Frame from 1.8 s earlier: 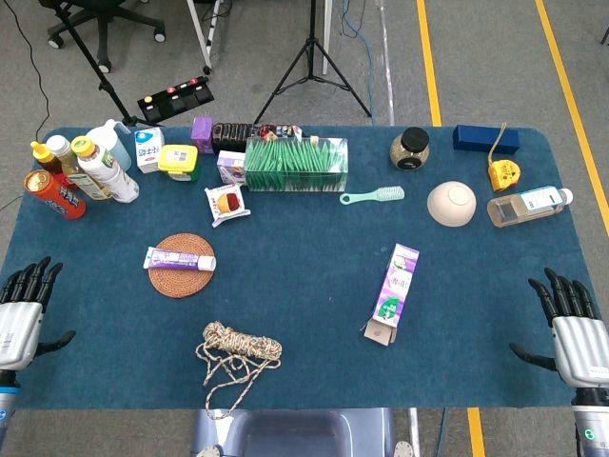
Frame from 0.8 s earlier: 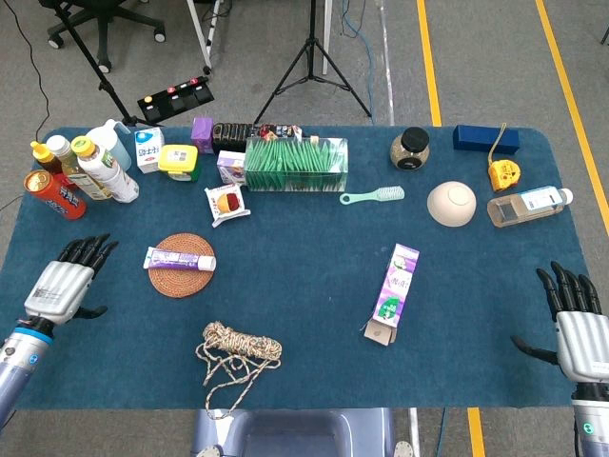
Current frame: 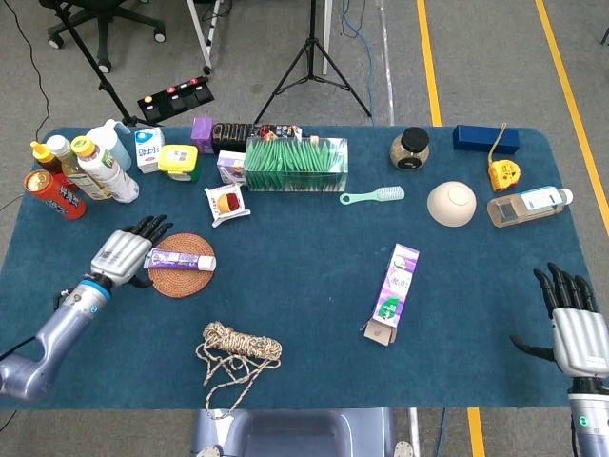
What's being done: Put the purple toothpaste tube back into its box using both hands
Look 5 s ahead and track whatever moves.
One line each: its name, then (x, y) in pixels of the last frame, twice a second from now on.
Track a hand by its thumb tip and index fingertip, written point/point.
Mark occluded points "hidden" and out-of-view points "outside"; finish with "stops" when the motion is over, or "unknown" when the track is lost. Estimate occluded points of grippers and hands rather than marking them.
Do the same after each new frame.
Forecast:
purple toothpaste tube: (180, 260) (180, 260) (180, 260) (180, 260) (182, 262) (179, 259) (168, 253) (156, 250) (142, 252) (135, 256) (130, 258)
left robot hand: (152, 282)/(173, 224) (162, 276)/(174, 240) (171, 274)/(183, 239) (179, 274)/(187, 246) (180, 274)/(188, 249) (177, 270)/(184, 247) (168, 264)/(174, 241) (156, 260)/(162, 238) (142, 263)/(147, 240) (134, 267)/(139, 243) (130, 268)/(135, 245)
right robot hand: (509, 336)/(534, 269) (505, 337)/(527, 270) (503, 338)/(524, 271) (501, 338)/(521, 271) (499, 339)/(519, 272) (497, 341)/(516, 273) (492, 341)/(509, 274) (476, 327)/(468, 262) (444, 311)/(406, 265) (419, 303)/(378, 275) (405, 298)/(377, 279)

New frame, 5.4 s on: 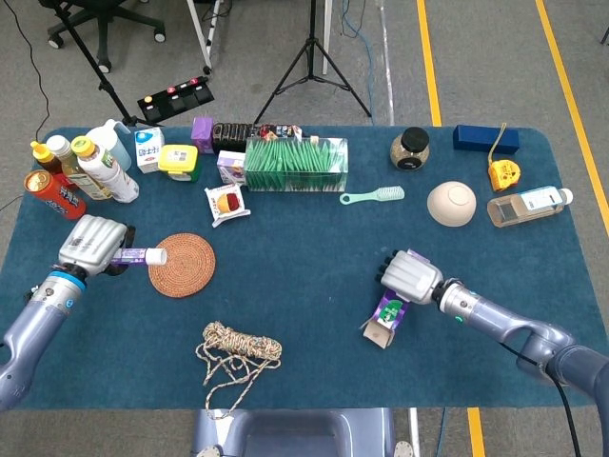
purple toothpaste tube: (127, 256) (133, 256) (161, 257) (191, 260) (221, 268) (226, 268) (232, 267) (237, 267) (245, 269) (252, 272) (251, 267)
purple toothpaste box: (397, 297) (389, 286) (376, 272) (339, 273) (316, 276) (327, 268) (329, 271) (328, 272) (322, 273) (319, 273) (309, 275)
left robot hand: (127, 267)/(131, 243) (132, 268)/(139, 244) (158, 269)/(167, 244) (187, 271)/(201, 245) (215, 279)/(235, 251) (221, 280)/(241, 253) (228, 278)/(248, 251) (236, 278)/(254, 251) (244, 281)/(261, 254) (254, 284)/(272, 258) (254, 280)/(267, 250)
right robot hand: (404, 300)/(378, 278) (402, 293)/(378, 262) (388, 284)/(372, 248) (352, 288)/(340, 250) (328, 290)/(318, 255) (338, 287)/(331, 250) (338, 288)/(333, 253) (335, 289)/(332, 254) (329, 290)/(328, 255) (326, 291)/(325, 255) (313, 292)/(318, 253)

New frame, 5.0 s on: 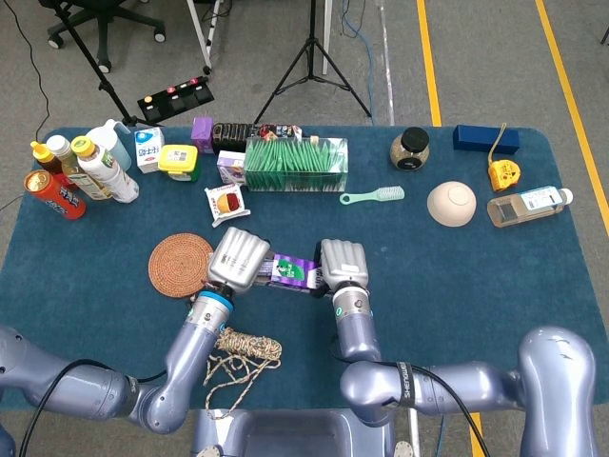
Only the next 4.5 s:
purple toothpaste box: (309, 275) (301, 274) (302, 268) (310, 258) (335, 252) (365, 259) (375, 267) (379, 273) stops
left robot hand: (254, 280)/(267, 250) (260, 278)/(273, 242) (256, 275)/(279, 226) (239, 268)/(267, 202) (193, 261)/(213, 187) (141, 268)/(149, 194) (122, 276)/(127, 201) (117, 280)/(122, 206) (103, 293)/(104, 220) (86, 309)/(81, 235)
right robot hand: (313, 292)/(318, 253) (305, 291)/(310, 252) (307, 287)/(313, 248) (316, 276)/(323, 239) (340, 269)/(348, 234) (373, 276)/(374, 240) (385, 284)/(381, 248) (391, 291)/(382, 252) (399, 297)/(387, 251) (410, 299)/(396, 249)

